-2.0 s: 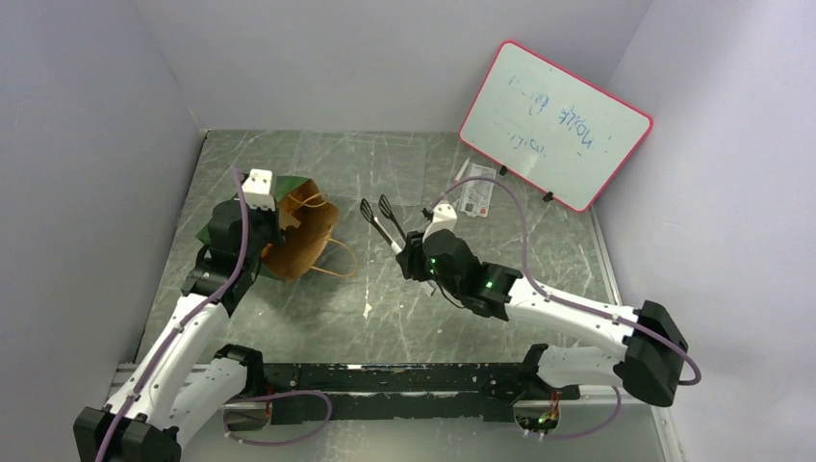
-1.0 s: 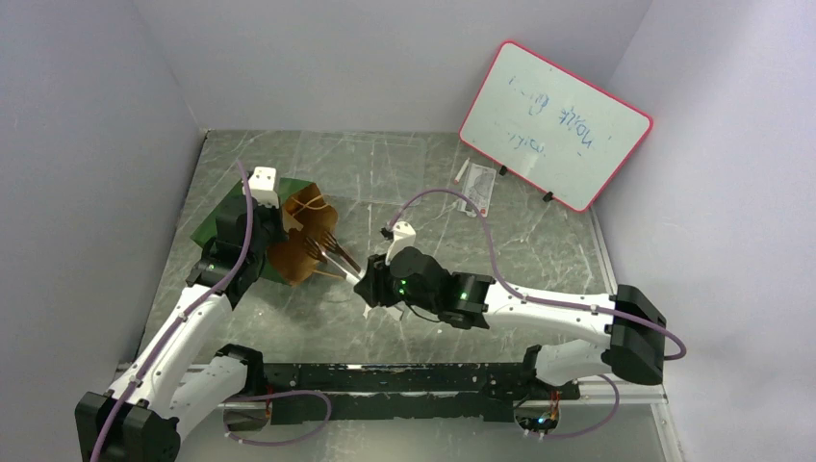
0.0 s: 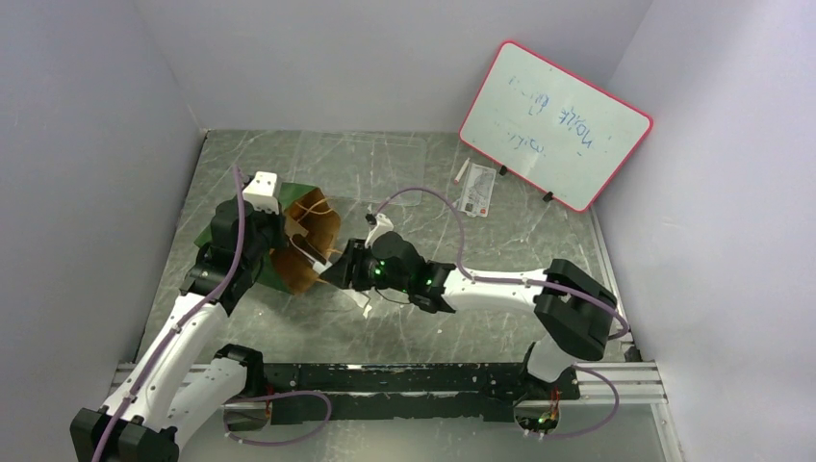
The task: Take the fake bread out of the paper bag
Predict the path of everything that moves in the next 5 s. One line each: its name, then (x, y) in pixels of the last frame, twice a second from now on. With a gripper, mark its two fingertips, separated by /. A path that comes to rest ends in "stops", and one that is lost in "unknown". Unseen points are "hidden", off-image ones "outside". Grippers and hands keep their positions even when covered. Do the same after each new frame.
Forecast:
white-handled metal tongs: (324, 269) (320, 267) (314, 270) (310, 267) (306, 262) stops
robot's right gripper: (324, 274)/(335, 274) (322, 273)/(334, 276) (317, 278)/(328, 282) (313, 273)/(323, 278) (310, 269)/(319, 273) (313, 268)/(322, 272) (307, 269)/(316, 273) (303, 266)/(312, 271) (310, 267)/(318, 270) (307, 270)/(315, 274) (302, 269)/(312, 274)

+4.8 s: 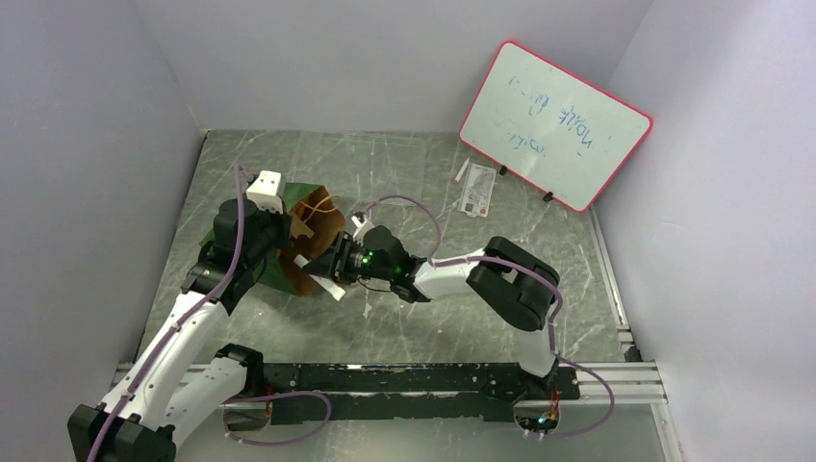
green paper bag: (277, 237) (277, 237) (275, 236) (274, 232) (273, 227) (270, 225) (268, 226) (266, 232) (261, 234) (257, 231) (261, 227)
white-handled metal tongs: (301, 262) (303, 261) (307, 259) (318, 261) (328, 264) (343, 259) (360, 223) (378, 178) (405, 163) (421, 193) (433, 208)
long orange fake bread: hidden hidden (283, 241) (295, 236) (307, 231) (323, 219) (345, 179) (370, 142) (398, 140) (417, 163) (430, 173)
robot's left gripper: (292, 217)/(293, 217) (292, 217)/(293, 217) (290, 215)/(290, 215) (283, 203)/(283, 203) (278, 196)/(278, 196) (271, 196)/(271, 196) (268, 203)/(269, 203) (262, 208)/(262, 207) (252, 206)/(252, 206) (237, 198)/(238, 198) (228, 194)/(229, 194)
robot's right gripper: (304, 269)/(313, 273) (302, 269)/(311, 273) (312, 268)/(316, 269) (327, 275)/(332, 276) (336, 277)/(341, 278) (349, 274)/(355, 274) (361, 246)/(368, 246) (383, 175)/(389, 177) (410, 169)/(415, 172) (414, 197)/(419, 199) (429, 217)/(436, 218)

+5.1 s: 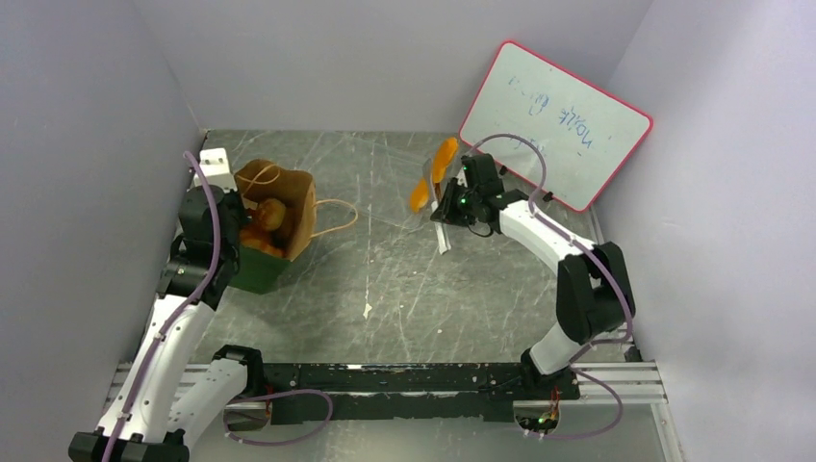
white-handled metal tongs: (437, 209) (425, 203) (372, 181) (364, 203) (379, 219) (383, 222) (357, 225) (348, 235) (350, 230) (340, 215) (337, 216)
long orange fake bread: (433, 175) (419, 167) (360, 150) (348, 175) (367, 188) (370, 189) (340, 192) (334, 207) (335, 204) (320, 193) (317, 195)
robot's right gripper: (435, 218)/(441, 220) (426, 204)/(432, 205) (364, 195)/(369, 196) (369, 219)/(374, 221) (393, 254)/(398, 255) (386, 227)/(391, 228) (359, 243)/(364, 243) (349, 243)/(358, 245) (350, 239)/(359, 242) (345, 217)/(356, 218) (343, 225)/(355, 225)

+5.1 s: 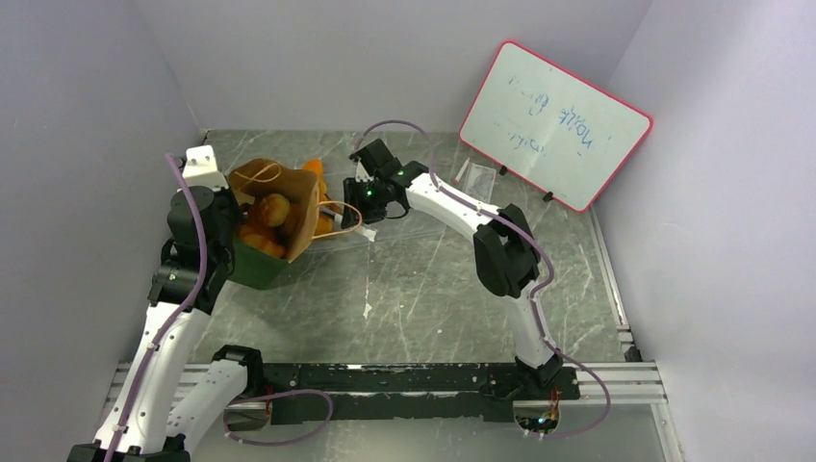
white-handled metal tongs: (337, 217) (343, 222) (350, 223) (360, 223) (369, 221) (383, 201) (399, 175) (405, 169) (405, 182) (389, 218) (372, 251)
golden fake croissant: (260, 239) (260, 240) (260, 240) (261, 241) (264, 243) (267, 248) (269, 254) (269, 254) hidden hidden (250, 254)
robot's left gripper: (223, 187)/(224, 187) (223, 187)/(223, 187) (224, 187)/(224, 187) (225, 189)/(225, 188) (230, 188)/(231, 188) (239, 190)/(239, 190) (246, 202)/(246, 202) (212, 193)/(213, 193) (230, 196)/(231, 196) (248, 205)/(249, 205) (255, 209)/(255, 209)
robot's right gripper: (344, 227)/(356, 226) (350, 228)/(362, 228) (355, 234)/(367, 234) (365, 231)/(376, 232) (372, 227)/(383, 229) (393, 219)/(404, 221) (403, 187)/(415, 189) (409, 175)/(420, 176) (409, 184)/(419, 185) (392, 229)/(402, 228) (378, 264)/(388, 261)

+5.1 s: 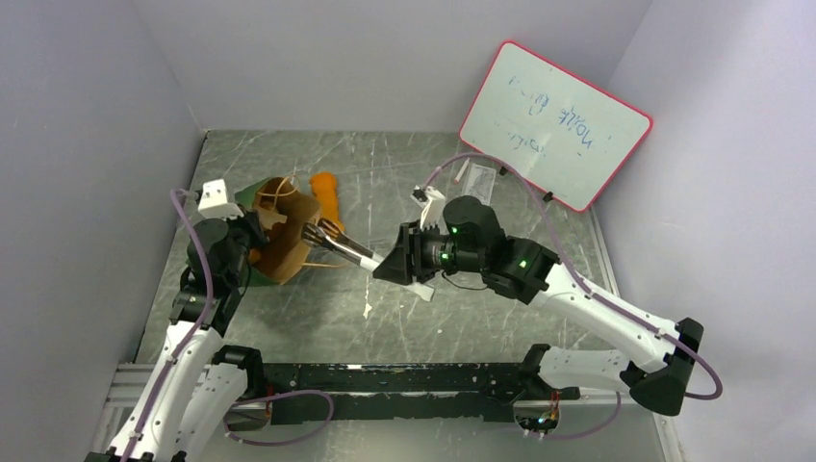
white-handled metal tongs: (367, 260) (353, 274) (341, 280) (328, 271) (313, 255) (305, 247) (301, 242) (298, 239) (303, 246) (312, 253) (330, 254)
robot's left gripper: (255, 211)/(256, 211) (257, 218)/(257, 218) (259, 226)/(259, 226) (262, 229)/(262, 228) (266, 226)/(267, 226) (270, 225)/(270, 224) (273, 224)/(273, 224) (277, 224)/(277, 224) (277, 225)/(277, 224) (269, 220)/(270, 220) (262, 217)/(263, 217)
robot's right gripper: (375, 273)/(385, 269) (360, 295)/(371, 291) (345, 293)/(356, 290) (327, 278)/(338, 278) (311, 261)/(322, 263) (312, 255)/(324, 257) (306, 249)/(319, 252) (301, 247)/(313, 249) (305, 254)/(315, 256) (317, 260)/(325, 262) (332, 262)/(340, 263)

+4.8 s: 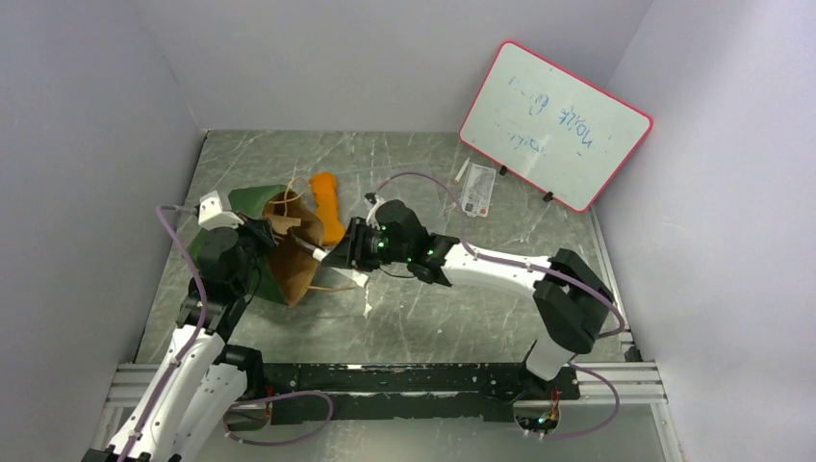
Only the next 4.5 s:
white-handled metal tongs: (320, 254) (341, 253) (352, 255) (335, 268) (326, 276) (321, 275) (317, 273) (316, 275) (318, 278) (320, 281)
robot's left gripper: (267, 219)/(268, 219) (257, 210)/(257, 209) (253, 205)/(254, 205) (257, 216)/(258, 216) (263, 222)/(264, 222) (265, 224)/(265, 224) stops
robot's right gripper: (324, 262)/(333, 264) (347, 260)/(354, 261) (355, 264)/(363, 265) (338, 276)/(345, 277) (328, 285)/(337, 286) (324, 282)/(334, 284) (321, 279)/(331, 282) (318, 281)/(329, 284) (322, 284)/(333, 287) (323, 288)/(335, 290)

